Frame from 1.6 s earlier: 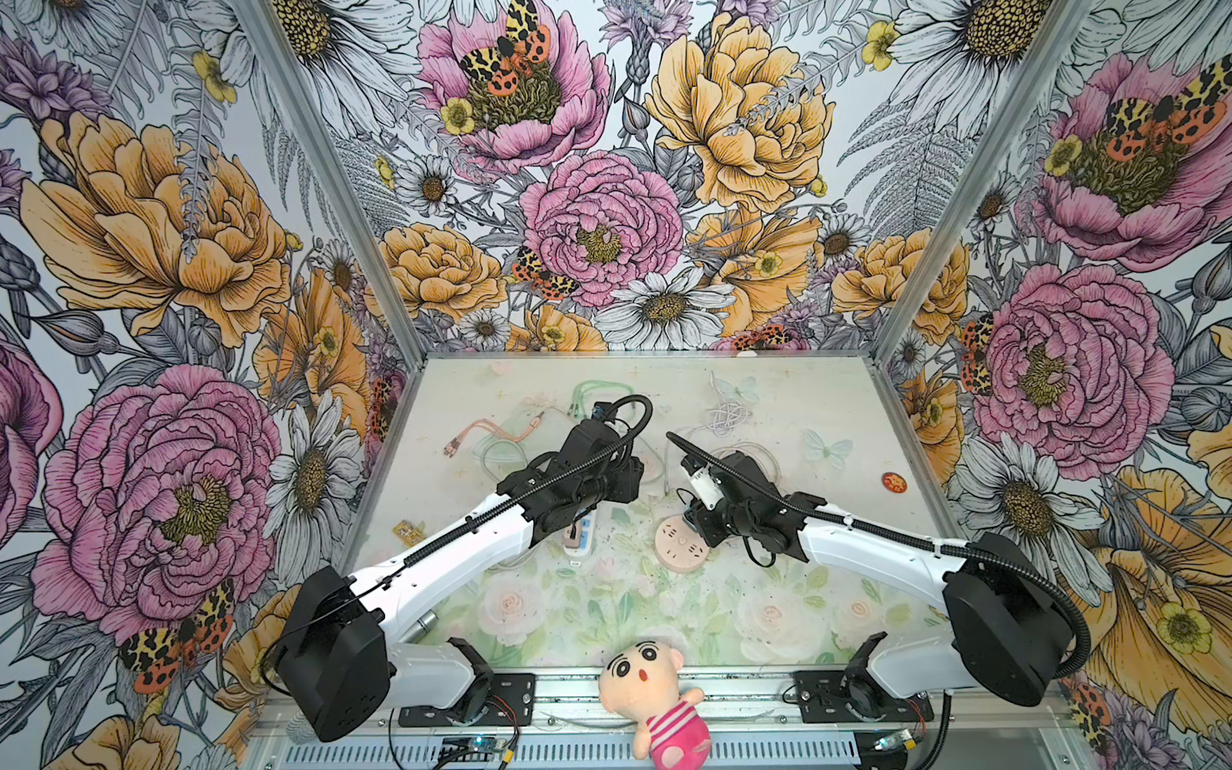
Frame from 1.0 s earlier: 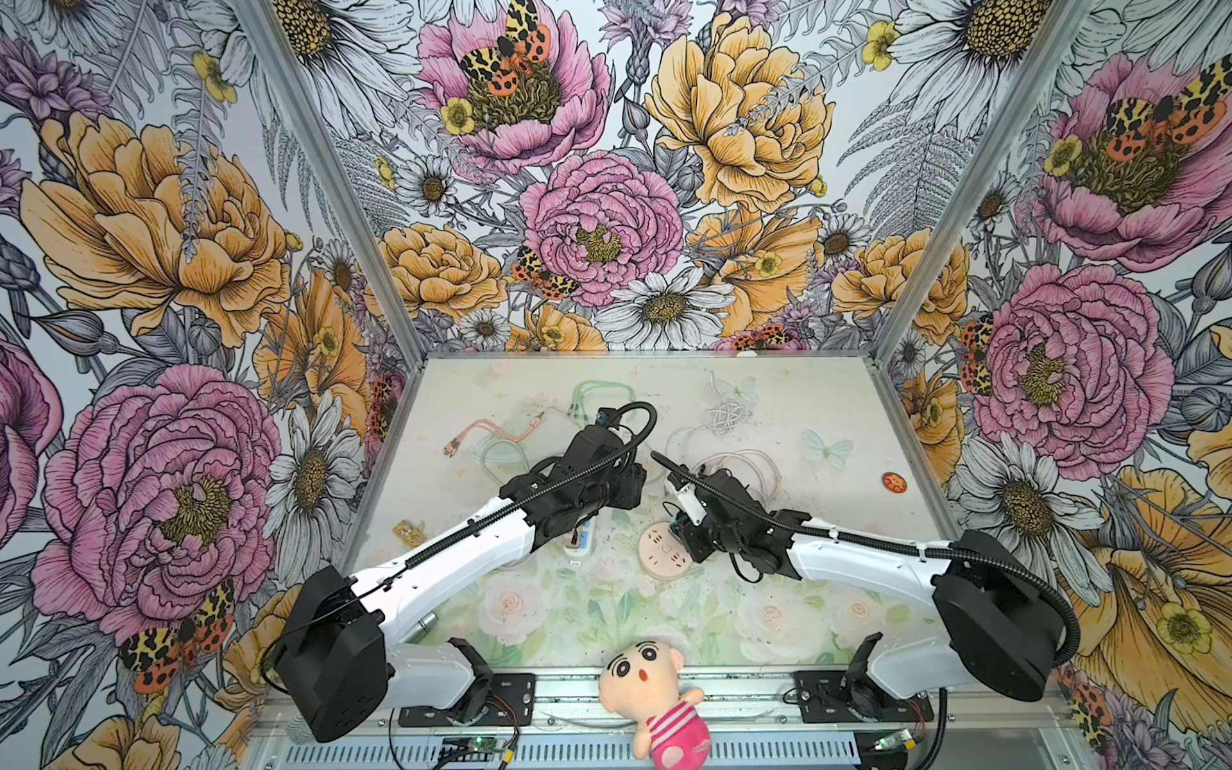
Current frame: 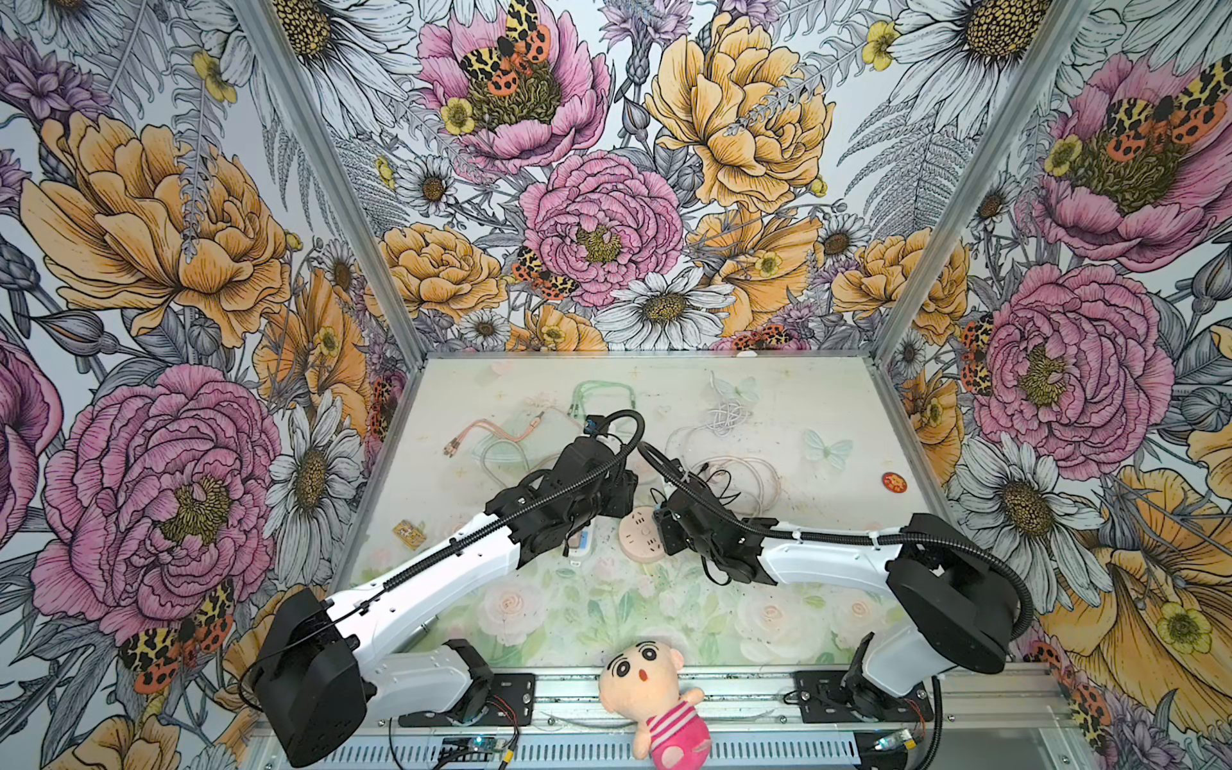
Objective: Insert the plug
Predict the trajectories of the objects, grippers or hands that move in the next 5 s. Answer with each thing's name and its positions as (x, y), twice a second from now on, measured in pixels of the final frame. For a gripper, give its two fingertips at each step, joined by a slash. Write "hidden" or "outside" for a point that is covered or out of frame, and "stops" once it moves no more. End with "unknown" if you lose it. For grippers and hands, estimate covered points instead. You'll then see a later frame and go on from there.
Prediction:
left gripper: (626, 501)/(633, 512) (622, 499)/(630, 510) (619, 497)/(626, 509) (619, 494)/(627, 505) (621, 493)/(629, 504) (631, 501)/(635, 514) (642, 510)/(641, 526) stops
right gripper: (656, 518)/(668, 547) (657, 515)/(667, 543) (658, 513)/(666, 540) (663, 517)/(672, 544) (675, 539)/(688, 566) (701, 545)/(711, 571) (731, 545)/(735, 570) (754, 541)/(754, 566) (750, 522)/(750, 546) (747, 504)/(747, 527) (745, 503)/(745, 526)

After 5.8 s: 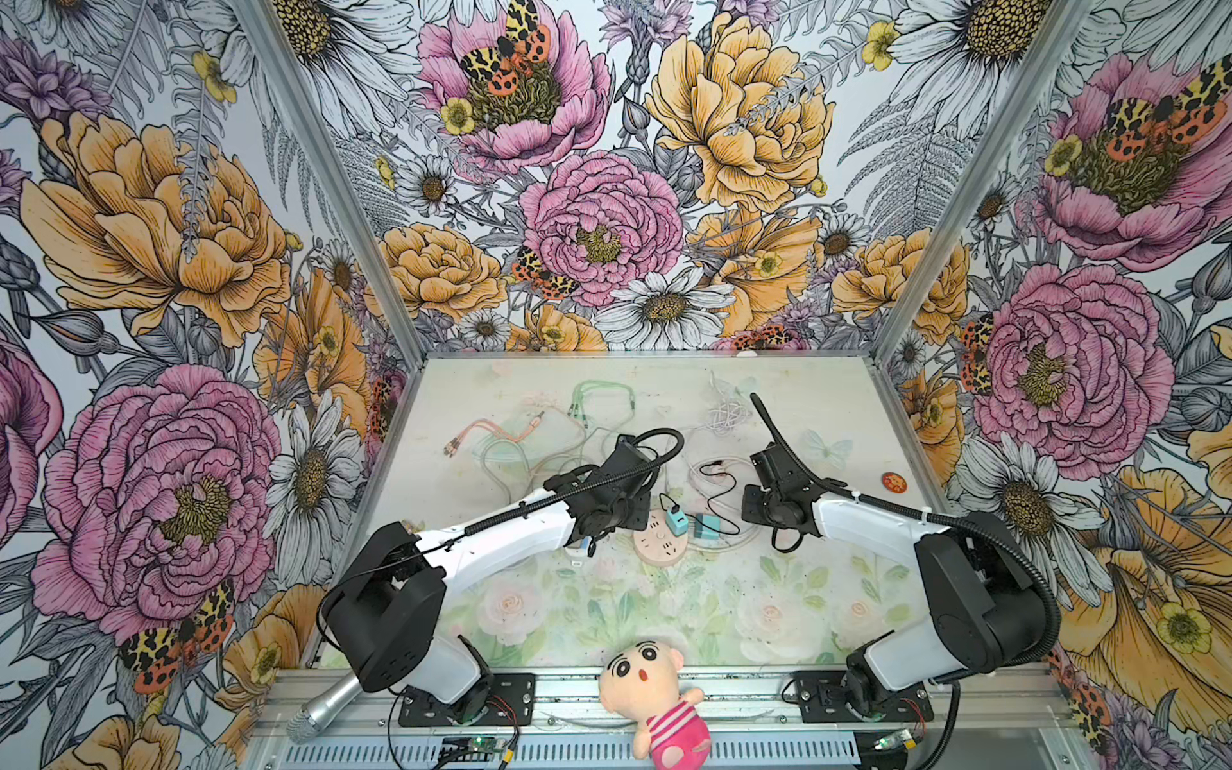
round pink power socket: (660, 537) (660, 537) (660, 537) (660, 537) (660, 537) (660, 537) hidden hidden hidden hidden (670, 508)
teal plug with black cable: (676, 520) (676, 520) (676, 520) (676, 520) (676, 520) (676, 520) hidden hidden hidden hidden (687, 497)
teal plug adapter: (706, 526) (706, 526) (710, 526) (730, 531) (750, 536) (765, 540) (773, 543) stops
left gripper: (647, 512)/(643, 529) (647, 510)/(643, 527) (647, 510)/(643, 527) (647, 518)/(642, 536) (647, 526)/(641, 545) (656, 538)/(649, 558) (680, 555)/(670, 578) (701, 542)/(693, 563) (716, 547)/(706, 569) (742, 556)/(728, 580) (779, 559)/(760, 585)
right gripper: (745, 497)/(745, 520) (744, 496)/(744, 519) (746, 493)/(745, 517) (759, 487)/(757, 510) (772, 481)/(769, 504) (781, 480)/(777, 504) stops

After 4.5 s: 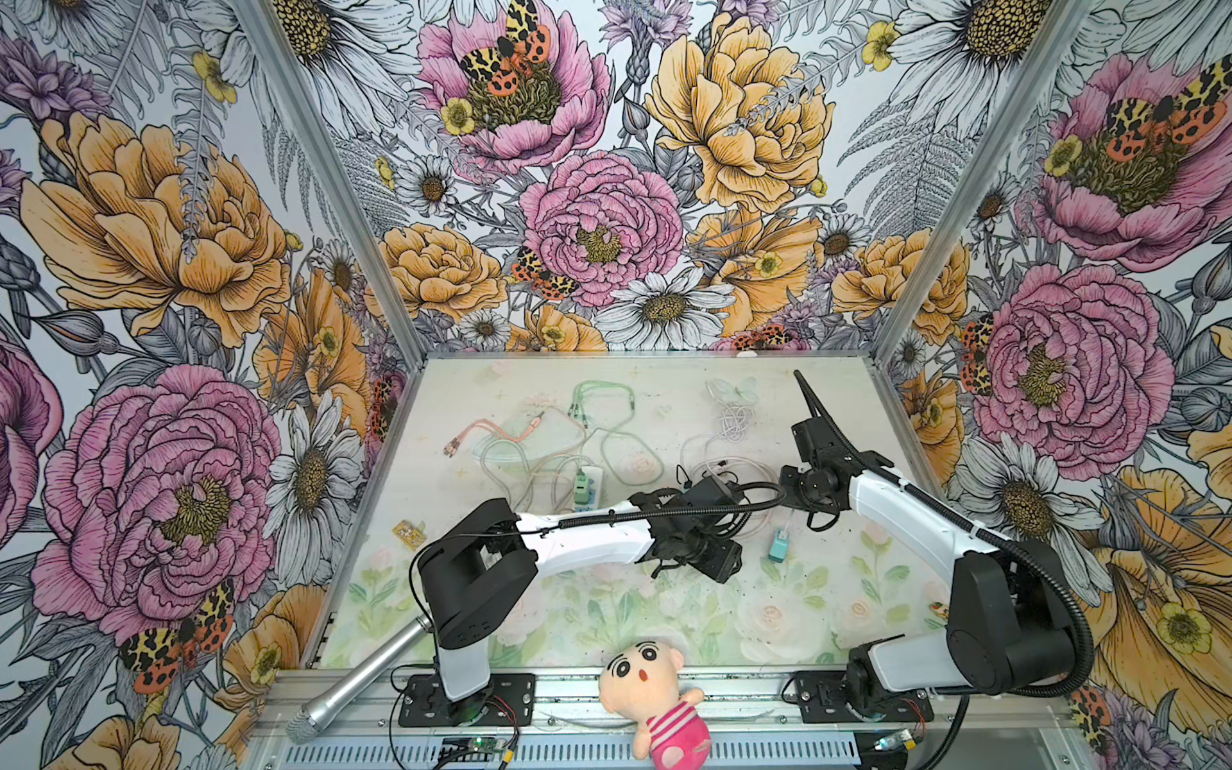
left gripper: (739, 556)/(726, 579) (778, 558)/(758, 585) (799, 562)/(780, 589) (786, 582)/(765, 607) (775, 582)/(754, 606) (752, 568)/(732, 589) (737, 560)/(718, 580) (728, 557)/(709, 578) stops
right gripper: (783, 481)/(782, 504) (787, 481)/(783, 504) (787, 485)/(783, 508) (784, 487)/(780, 510) (783, 484)/(778, 506) (776, 484)/(773, 502) (762, 500)/(762, 517) (748, 520)/(751, 539) (740, 523)/(744, 542) stops

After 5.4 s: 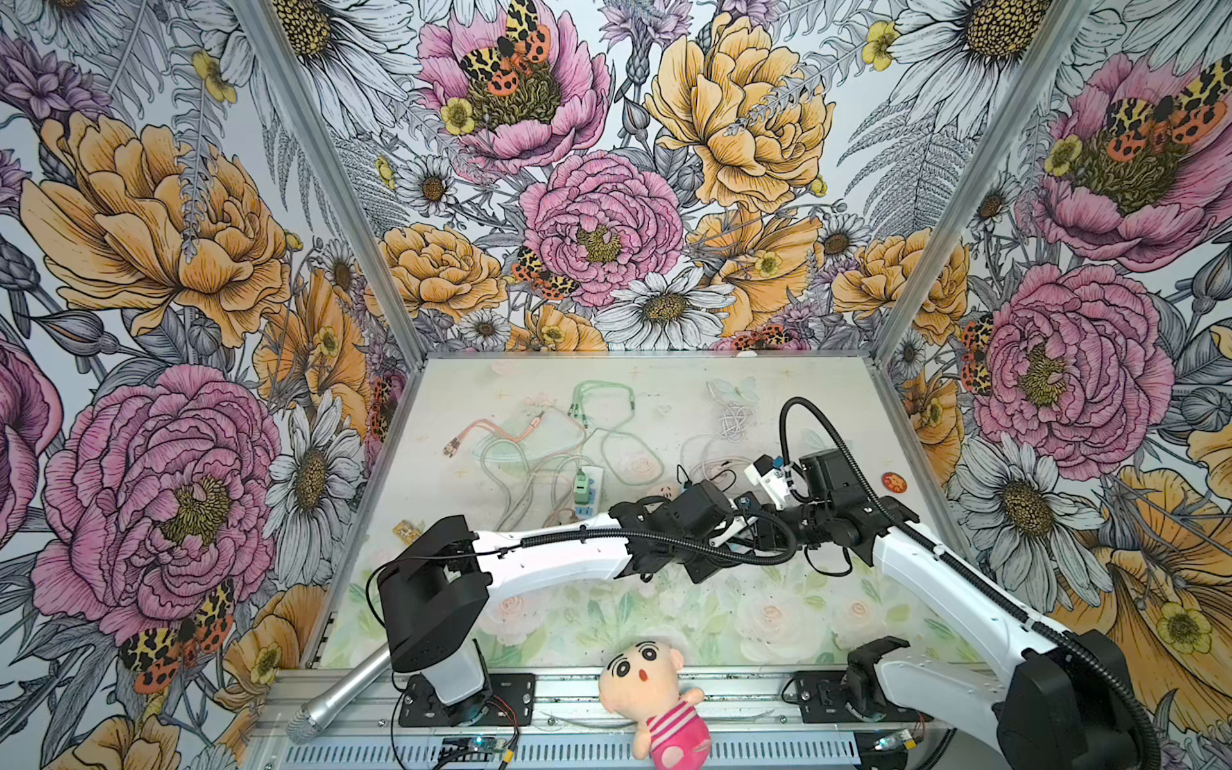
round pink power socket: (670, 508) hidden (670, 508) (670, 509) (671, 511) (691, 529) (711, 547) (730, 562) stops
teal plug with black cable: hidden hidden (687, 497) (687, 497) (689, 500) (706, 513) (725, 528) (741, 541) (741, 541) (741, 541) hidden
teal plug adapter: hidden (732, 526) (744, 477) (772, 429) (779, 420) (778, 428) (782, 445) (786, 465) (788, 499) (761, 519) (722, 531)
left gripper: (718, 562)/(699, 583) (695, 538)/(677, 556) (674, 495)/(662, 510) (665, 476)/(658, 491) (660, 486)/(654, 503) (671, 515)/(663, 532) (693, 531)/(681, 549) (711, 545)/(696, 564) (703, 545)/(688, 564) (692, 537)/(678, 555) (682, 526)/(668, 543)
right gripper: (732, 527)/(735, 547) (733, 517)/(737, 533) (748, 467)/(751, 486) (775, 420)/(779, 439) (783, 411)/(786, 430) (780, 419)/(784, 438) (785, 436)/(788, 455) (789, 455)/(791, 474) (791, 489)/(793, 509) (763, 510)/(766, 529) (727, 521)/(723, 541)

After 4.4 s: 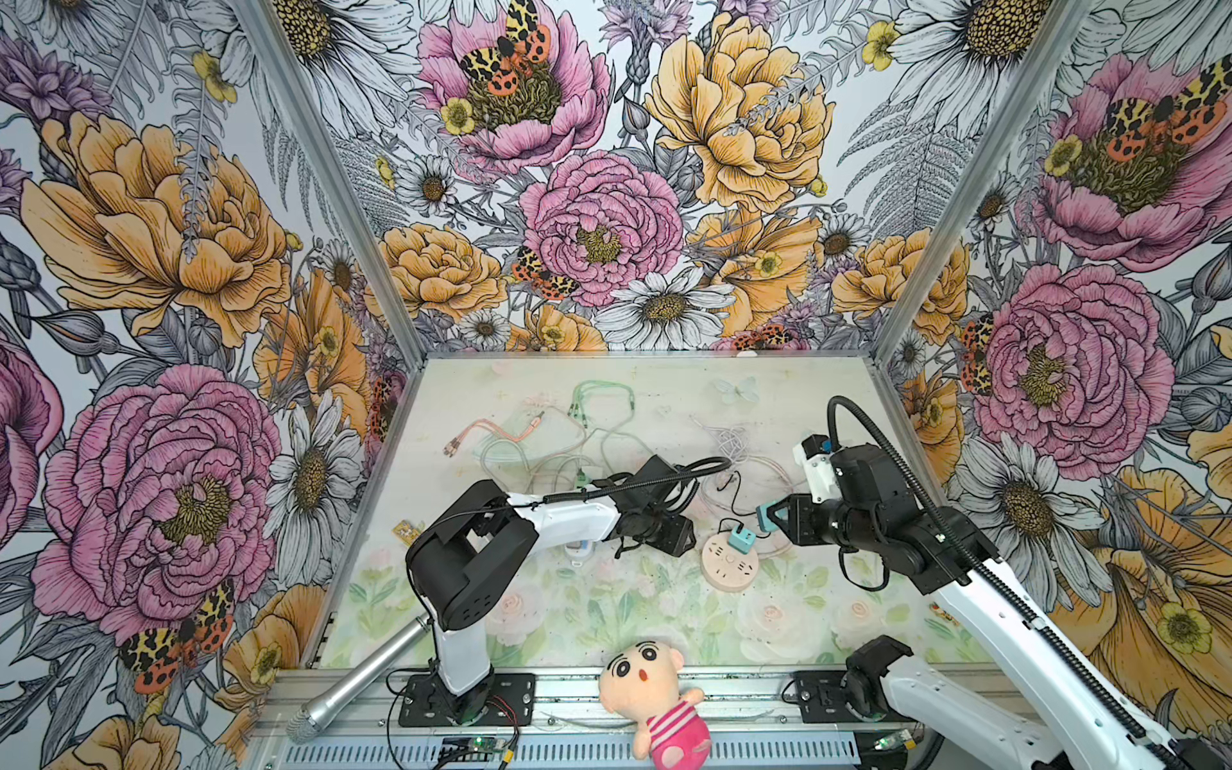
round pink power socket: (730, 562) (730, 562) (728, 563) (728, 564) (728, 564) (721, 562) (709, 558) (702, 555) (698, 552) (691, 547) hidden
teal plug adapter: (766, 518) (727, 529) (712, 545) hidden hidden hidden hidden hidden hidden hidden hidden
left gripper: (693, 539)/(680, 556) (683, 527)/(669, 545) (673, 524)/(660, 541) (670, 526)/(656, 543) (670, 527)/(656, 545) (669, 528)/(655, 545) (667, 529)/(653, 546) (664, 528)/(651, 546) stops
right gripper: (768, 508)/(772, 527) (732, 520)/(729, 539) (715, 535)/(712, 554) (717, 551)/(715, 569) (720, 556)/(718, 574) (712, 554)/(710, 571) (698, 550)/(696, 567) (690, 547)/(689, 565) (684, 544)/(685, 563) (673, 538)/(676, 559) (665, 536)/(668, 557)

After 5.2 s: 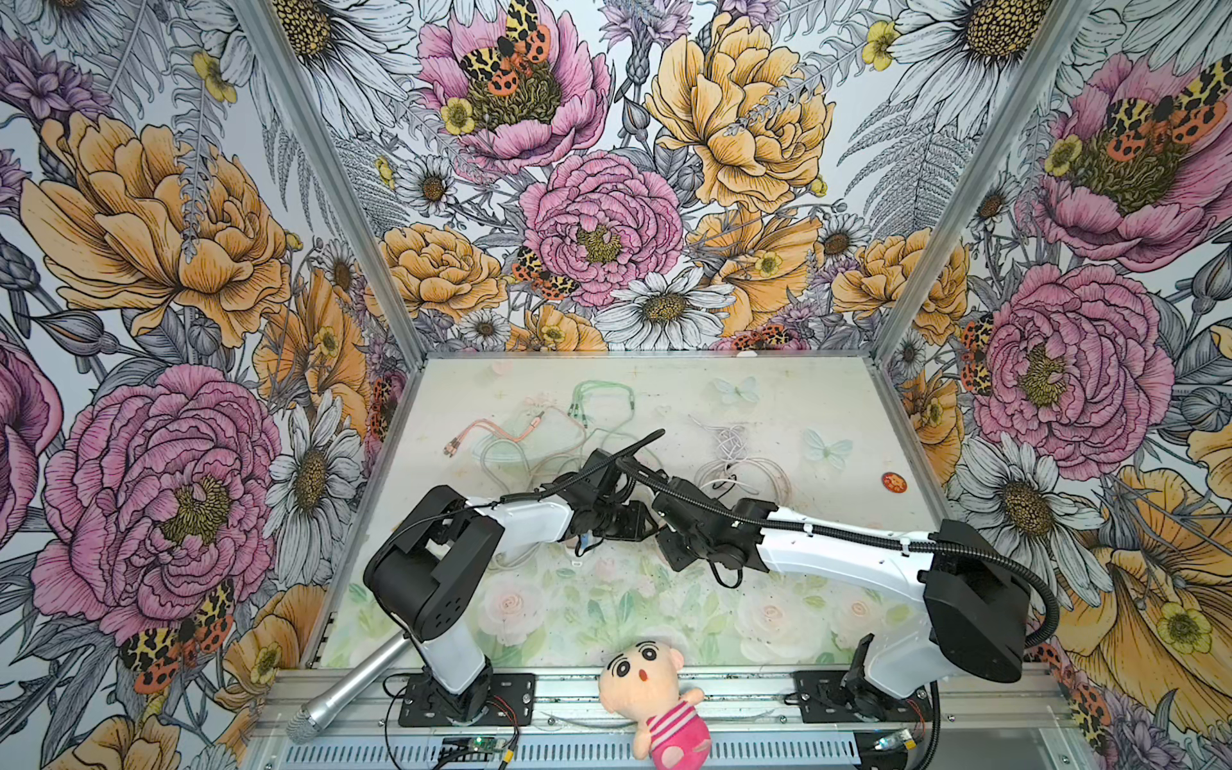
left gripper: (654, 524)/(643, 541) (658, 524)/(647, 541) (660, 525)/(648, 543) (662, 527)/(651, 545) (668, 526)/(656, 544) (673, 518)/(662, 535) (682, 481)/(673, 497) (725, 479)/(713, 495) (739, 482)/(727, 497) (734, 480)/(722, 495) (725, 457)/(713, 473)
right gripper: (662, 537)/(666, 558) (658, 539)/(664, 560) (659, 542)/(666, 563) (660, 547)/(668, 568) (698, 538)/(712, 566) (736, 526)/(753, 558) (778, 501)/(780, 529) (785, 504)/(787, 529) (779, 504)/(783, 529) stops

